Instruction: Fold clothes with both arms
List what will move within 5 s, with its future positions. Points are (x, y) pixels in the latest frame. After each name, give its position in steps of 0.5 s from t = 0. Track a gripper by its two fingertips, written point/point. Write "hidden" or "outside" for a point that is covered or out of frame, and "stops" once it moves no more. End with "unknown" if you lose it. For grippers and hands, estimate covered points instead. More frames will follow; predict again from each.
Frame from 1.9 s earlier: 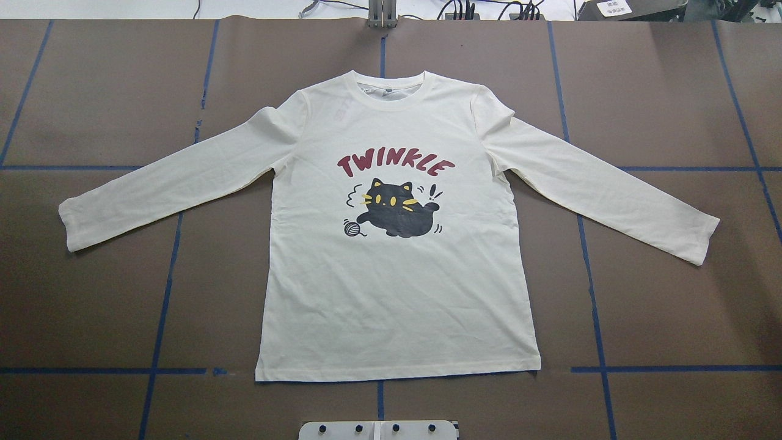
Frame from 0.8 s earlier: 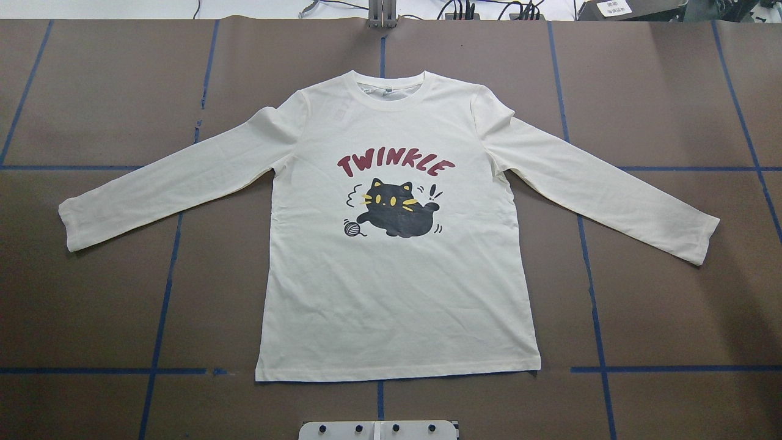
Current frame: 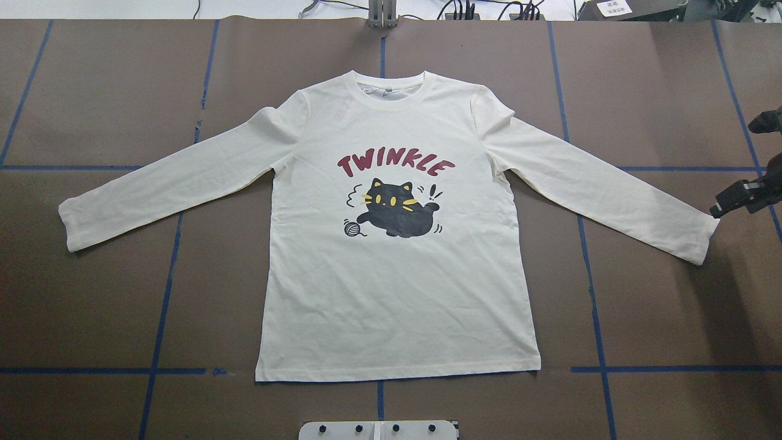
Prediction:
white long-sleeve cat shirt: (391, 224) (391, 224) (391, 224) (391, 224) (391, 224) (388, 224) (384, 224) (378, 226) (372, 227) stops
robot's right gripper: (715, 215)/(753, 210) (708, 213)/(734, 210) (708, 219)/(734, 216) (702, 224)/(728, 221) (713, 227)/(718, 226) (699, 209)/(699, 209) (597, 189)/(598, 189) (394, 176)/(395, 176) (276, 204)/(277, 204) (258, 196)/(258, 196) (237, 176)/(266, 185)

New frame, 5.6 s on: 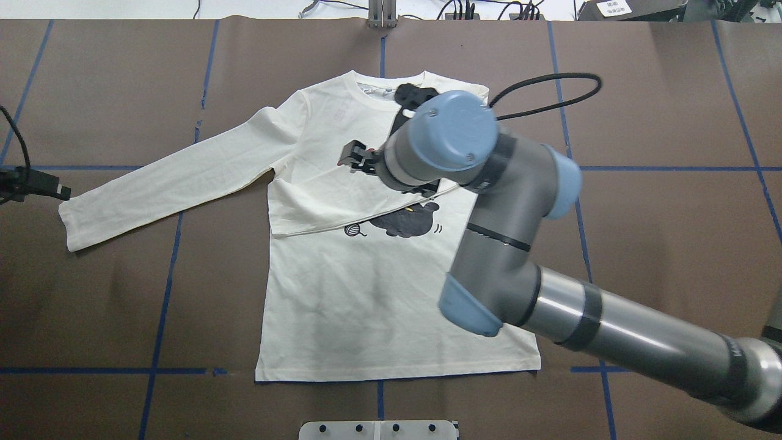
white long-sleeve cat shirt: (371, 227) (371, 227) (371, 227) (371, 227) (371, 227) (372, 227) (379, 229) (389, 232) stops
robot's left gripper: (25, 197)/(68, 196) (53, 197)/(90, 195) (52, 202)/(83, 201) (55, 205)/(78, 204) (64, 206)/(70, 206) (81, 195)/(81, 195) (173, 147)/(173, 147) (378, 132)/(378, 131) (500, 180)/(500, 179) (513, 197)/(525, 190) (407, 173)/(446, 151)
robot's right gripper: (359, 168)/(405, 186) (495, 152)/(541, 165) (519, 152)/(566, 164) (521, 152)/(568, 163) (523, 152)/(570, 164) (525, 152)/(571, 164) (561, 166)/(609, 173) (648, 172)/(698, 170) (703, 188)/(750, 184) (705, 193)/(751, 189) (627, 201)/(672, 207)

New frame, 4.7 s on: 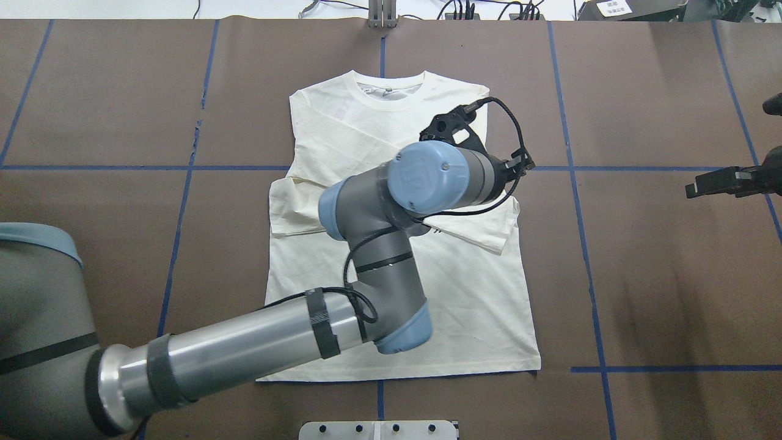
robot's left gripper: (484, 186)/(514, 169) (341, 173)/(381, 156) (277, 165)/(320, 154) (275, 166)/(318, 155) (275, 168)/(318, 157) (276, 168)/(319, 156) (277, 169)/(320, 156) (274, 209)/(314, 194) (266, 284)/(305, 271) (254, 339)/(290, 325) (244, 363)/(277, 349)
robot's right gripper: (687, 193)/(732, 192) (565, 223)/(609, 235) (495, 302)/(536, 320) (498, 323)/(536, 339) (510, 340)/(546, 356) (523, 354)/(541, 362) (534, 363)/(535, 363) (530, 357)/(530, 357) stops

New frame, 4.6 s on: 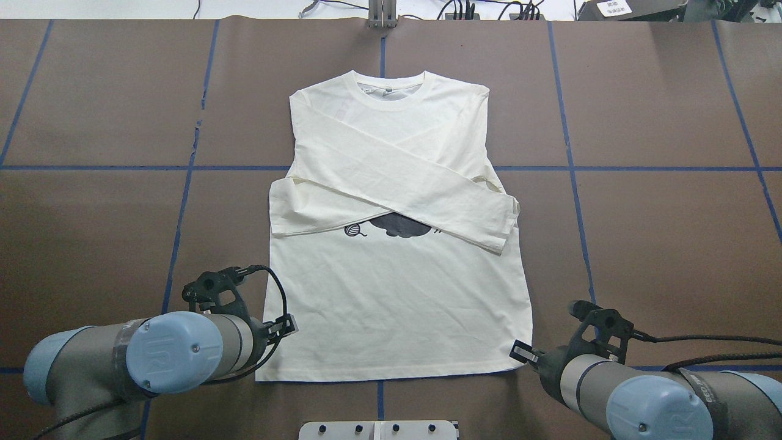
white long-sleeve cat shirt: (393, 233) (393, 233) (393, 233) (393, 235) (389, 244) (385, 253) (383, 237) (381, 211) (380, 191) (379, 183) (379, 181)
robot's left gripper: (251, 343)/(287, 329) (245, 367)/(276, 353) (247, 377)/(275, 365) (250, 377)/(272, 367) (261, 374)/(262, 374) (248, 390)/(248, 389) (245, 388)/(246, 387) (255, 238)/(256, 238) (253, 170)/(253, 170) (258, 151)/(259, 151) (250, 138)/(251, 137)
robot's right gripper: (526, 353)/(527, 353) (526, 353)/(527, 353) (527, 353)/(528, 353) (527, 352)/(528, 353) (528, 352)/(529, 352) (530, 359)/(531, 359) (536, 360)/(537, 361) (519, 244)/(520, 245) (504, 150)/(505, 150) (491, 121)/(492, 121) (487, 117)/(488, 117)

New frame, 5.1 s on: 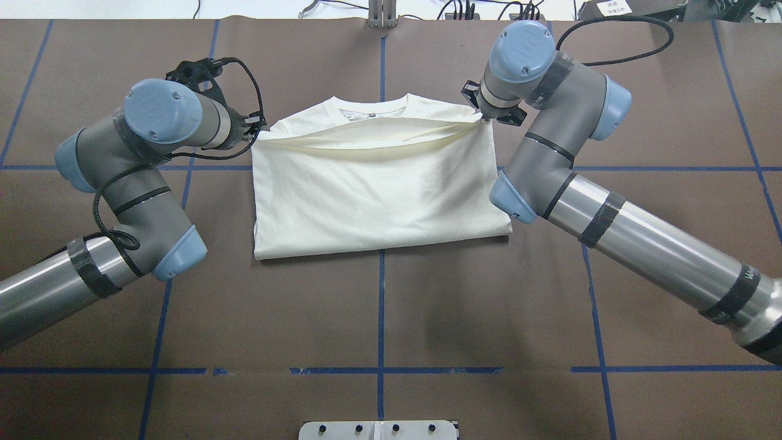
white long-sleeve cat shirt: (379, 181) (379, 181) (379, 181) (379, 181) (379, 181) (379, 181) (379, 181) (401, 204) (427, 230) (459, 276) (479, 310)
robot's left gripper: (248, 136)/(249, 135) (243, 136)/(245, 135) (236, 139)/(258, 131) (251, 140)/(277, 130) (250, 136)/(277, 124) (249, 126)/(276, 114) (246, 126)/(273, 114) (242, 129)/(269, 117) (242, 130)/(269, 118) (255, 128)/(282, 116) (286, 163)/(312, 146)
robot's right gripper: (487, 117)/(487, 117) (484, 116)/(486, 117) (463, 107)/(487, 121) (472, 165)/(501, 186) (477, 197)/(503, 222) (494, 209)/(519, 233) (493, 221)/(516, 242) (503, 232)/(505, 234) (523, 260)/(524, 261) (564, 421)/(566, 422) (546, 393)/(582, 418)

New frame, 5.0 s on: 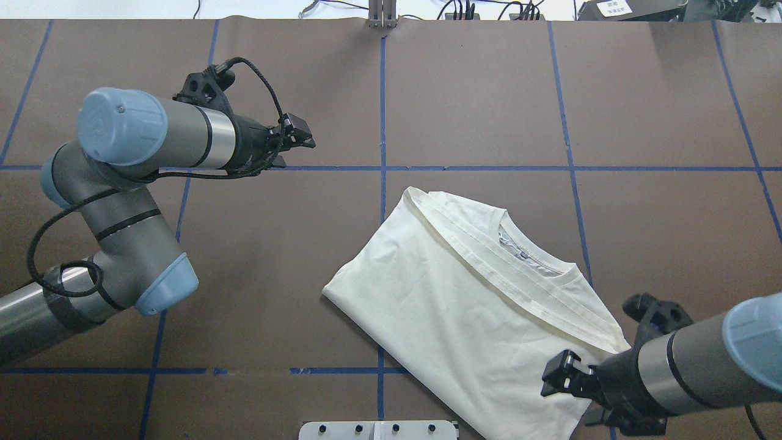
white long-sleeve cat shirt: (479, 310) (479, 310) (479, 310) (479, 310) (479, 310) (466, 303) (433, 274) (407, 235) (395, 212) stops
robot's left gripper: (286, 163)/(312, 146) (309, 251)/(337, 231) (315, 309)/(340, 292) (321, 306)/(343, 291) (324, 303)/(344, 289) (328, 282)/(329, 281) (295, 197)/(295, 197) (329, 108)/(330, 108) (337, 94)/(342, 90) (296, 123)/(322, 106) (294, 124)/(319, 107)
robot's right gripper: (546, 393)/(582, 418) (542, 247)/(582, 287) (555, 219)/(593, 260) (557, 218)/(595, 259) (556, 219)/(594, 259) (554, 219)/(592, 259) (542, 214)/(580, 254) (516, 203)/(553, 244) (464, 216)/(502, 253) (427, 258)/(472, 278) (427, 287)/(474, 292)

